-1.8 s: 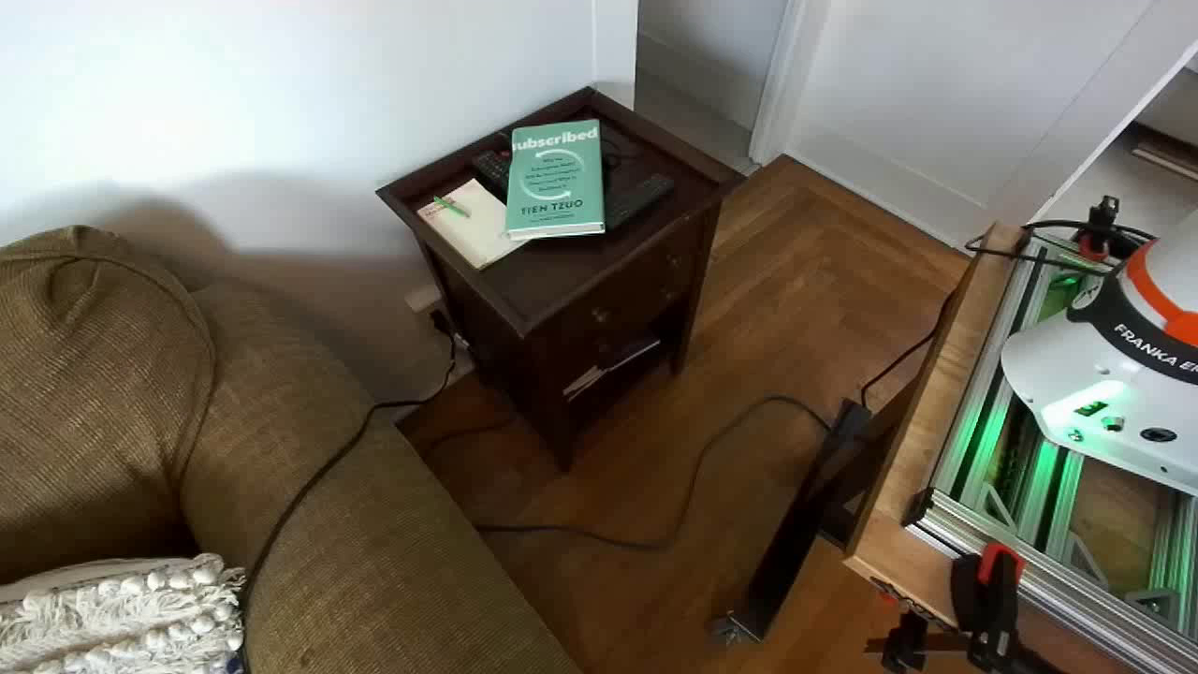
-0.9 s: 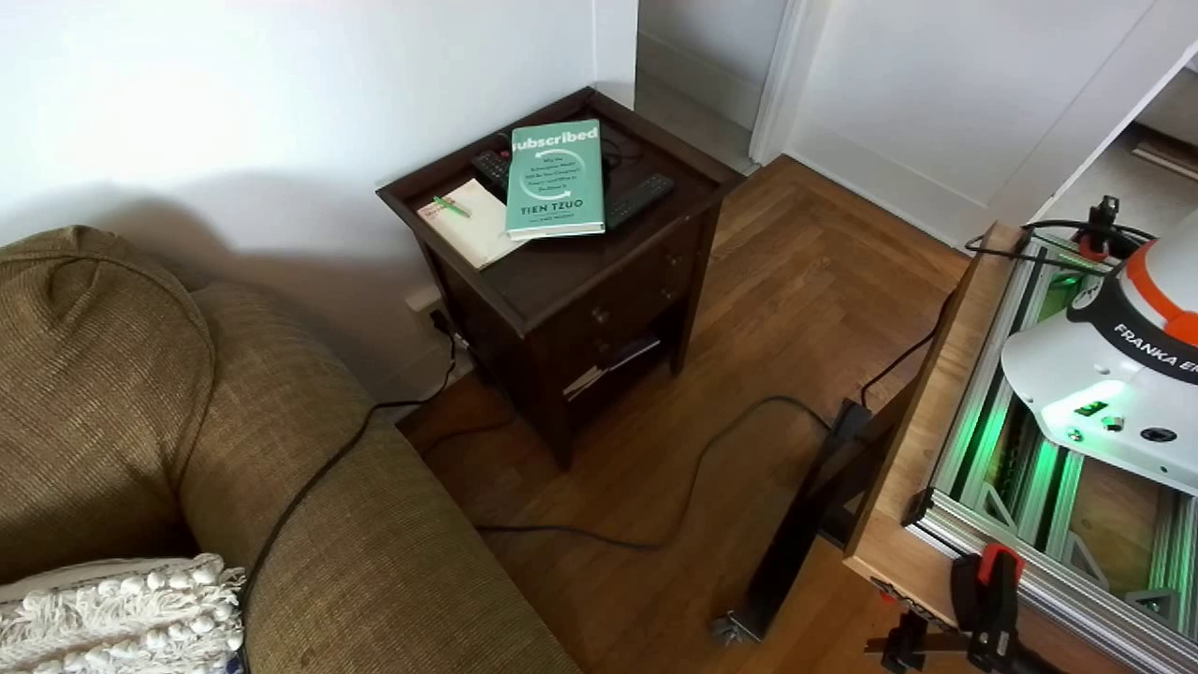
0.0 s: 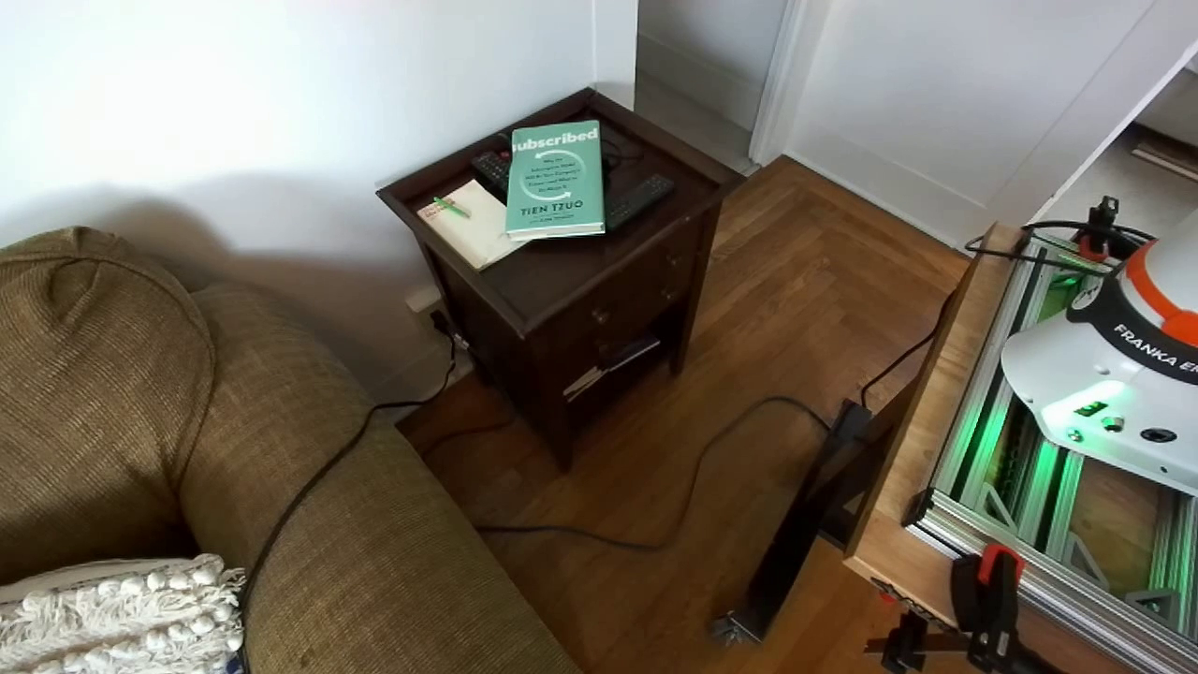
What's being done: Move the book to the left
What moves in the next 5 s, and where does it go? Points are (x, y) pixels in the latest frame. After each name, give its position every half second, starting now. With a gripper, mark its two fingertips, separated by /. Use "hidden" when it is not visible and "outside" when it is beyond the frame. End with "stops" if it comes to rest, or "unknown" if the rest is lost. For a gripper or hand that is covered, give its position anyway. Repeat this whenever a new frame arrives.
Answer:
gripper: outside (676, 59)/(623, 43) (682, 153)/(637, 130) (681, 155)/(635, 132) (663, 170)/(617, 142) (625, 187)/(589, 151) (616, 193)/(585, 163) (604, 187)/(574, 157) (600, 186)/(571, 157) (597, 190)/(568, 158) (581, 186)/(568, 168)

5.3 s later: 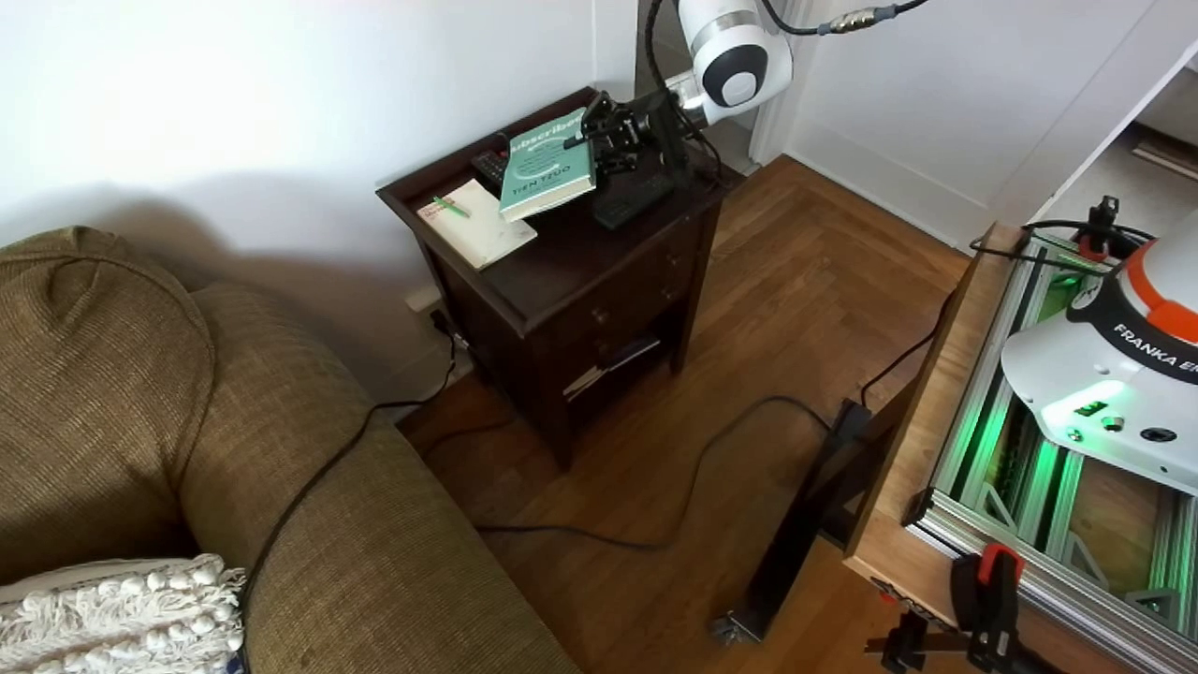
green hardcover book: (548, 163) (537, 135) (501, 149) (471, 199) (467, 204) (467, 207) (470, 201) (473, 189) (470, 198) stops
gripper: (574, 164)/(566, 149) (562, 129)/(555, 112) (526, 142)/(517, 125) (498, 184)/(487, 172) (487, 184)/(475, 177) (485, 188)/(472, 181) (488, 177)/(476, 171) (492, 171)/(481, 166) (486, 179)/(474, 174) (489, 179)/(464, 170) (492, 174)/(456, 161)

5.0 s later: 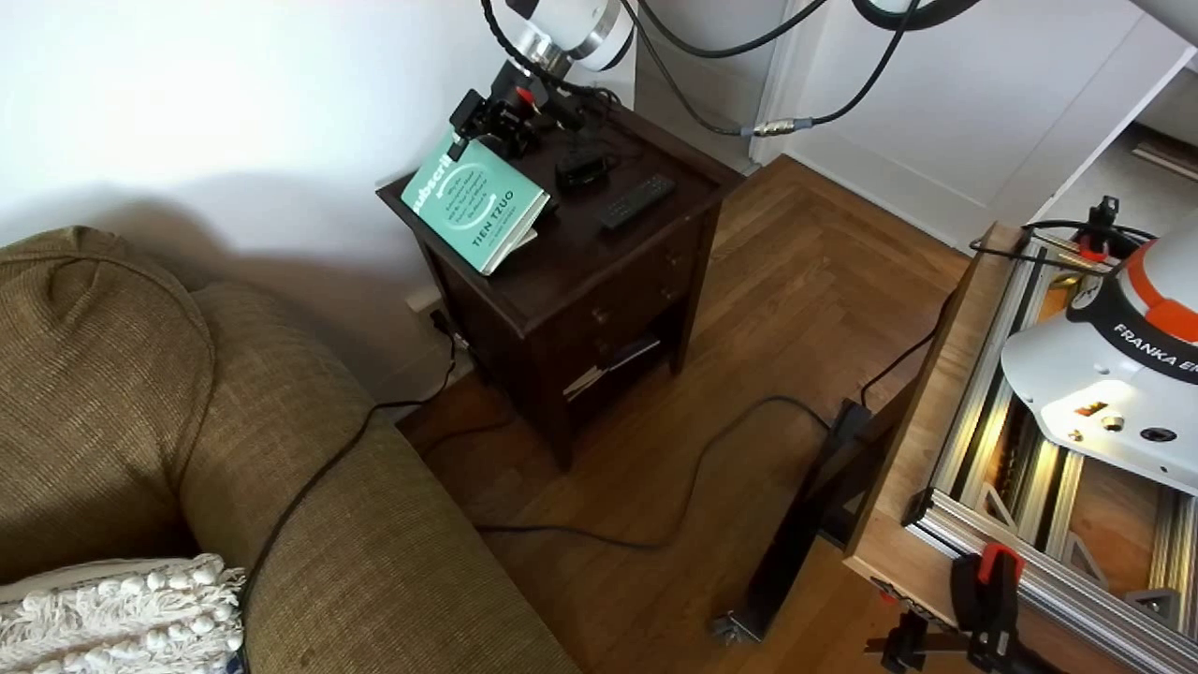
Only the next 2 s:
gripper: (492, 174)/(456, 161) (491, 138)/(454, 134) (525, 99)/(491, 110) (598, 90)/(566, 105) (614, 67)/(578, 79)

